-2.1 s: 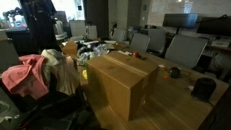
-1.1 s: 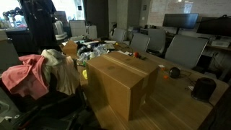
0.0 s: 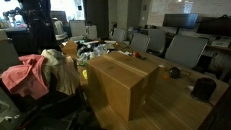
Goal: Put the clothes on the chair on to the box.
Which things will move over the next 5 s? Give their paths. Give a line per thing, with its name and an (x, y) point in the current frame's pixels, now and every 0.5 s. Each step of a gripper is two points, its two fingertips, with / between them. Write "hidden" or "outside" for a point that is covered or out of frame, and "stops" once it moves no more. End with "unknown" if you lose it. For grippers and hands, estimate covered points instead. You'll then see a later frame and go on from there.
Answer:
white towel: (53, 57) (53, 57) (53, 57) (53, 57) (53, 57) (53, 57) (53, 57) (53, 57) (53, 58) (54, 52) (57, 44)
gripper: (49, 29)/(37, 31) (49, 36)/(37, 37) (50, 40)/(38, 40) (50, 44)/(39, 43) (47, 48)/(36, 47) (47, 53)/(37, 51) (48, 54)/(40, 52) (53, 54)/(45, 53) (52, 57)/(48, 56) (53, 52)/(51, 52) (55, 36)/(54, 36)

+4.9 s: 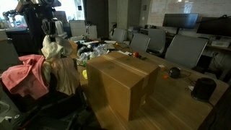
white towel: (56, 47) (62, 35) (75, 31) (85, 30) (91, 32) (95, 34) (104, 36) (110, 36) (108, 45) (103, 70) (103, 70)
gripper: (54, 41)/(53, 41) (59, 25)/(59, 25) (72, 19)/(71, 19) (83, 18)/(82, 18) (90, 20)/(90, 20) (94, 23)/(94, 23) (100, 25)/(101, 25) (106, 24)/(107, 24) (104, 27)/(105, 27) (98, 32)/(103, 32) (83, 32)/(86, 32)

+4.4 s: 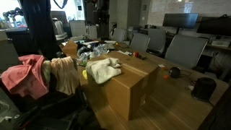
gripper: (99, 31)/(104, 31) (87, 32)/(91, 32) (64, 30)/(66, 31) (54, 35)/(50, 34) (52, 41)/(43, 38) (47, 45)/(35, 40) (43, 50)/(31, 44) (42, 51)/(30, 45) (39, 53)/(29, 48) (35, 60)/(25, 55) (34, 63)/(25, 58)

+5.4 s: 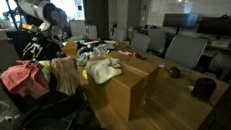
pink cloth: (26, 79) (26, 79) (26, 79) (27, 78) (37, 65) (55, 53) (72, 41) (82, 39) (90, 36) (97, 32) (103, 32)
gripper: (32, 64)/(24, 60) (32, 65)/(25, 61) (29, 66)/(25, 64) (30, 62)/(29, 62) (42, 48)/(41, 48) (54, 31)/(54, 31) (67, 26)/(67, 26) (79, 24)/(79, 23) (85, 21)/(85, 21) (92, 17)/(92, 17) (99, 16)/(99, 16)

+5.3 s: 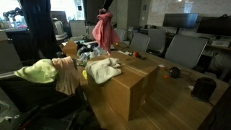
pink cloth: (105, 32) (109, 34) (111, 40) (112, 60) stops
gripper: (102, 16)/(102, 16) (105, 19)/(105, 19) (107, 18)/(107, 18) (108, 16)/(107, 15) (99, 18)/(96, 18) (78, 25)/(72, 28) (63, 30)/(54, 33) (60, 32)/(47, 35) (63, 31)/(49, 35) (63, 35)/(49, 38) (58, 43)/(42, 43)

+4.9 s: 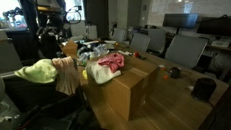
gripper: (59, 42)/(43, 42) (57, 47)/(42, 43) (61, 50)/(49, 47) (60, 54)/(50, 52) (57, 56)/(46, 55) (54, 59)/(42, 57) (52, 59)/(39, 57) (49, 62)/(36, 58) (49, 63)/(37, 59) (51, 64)/(39, 60) (51, 64)/(39, 60)

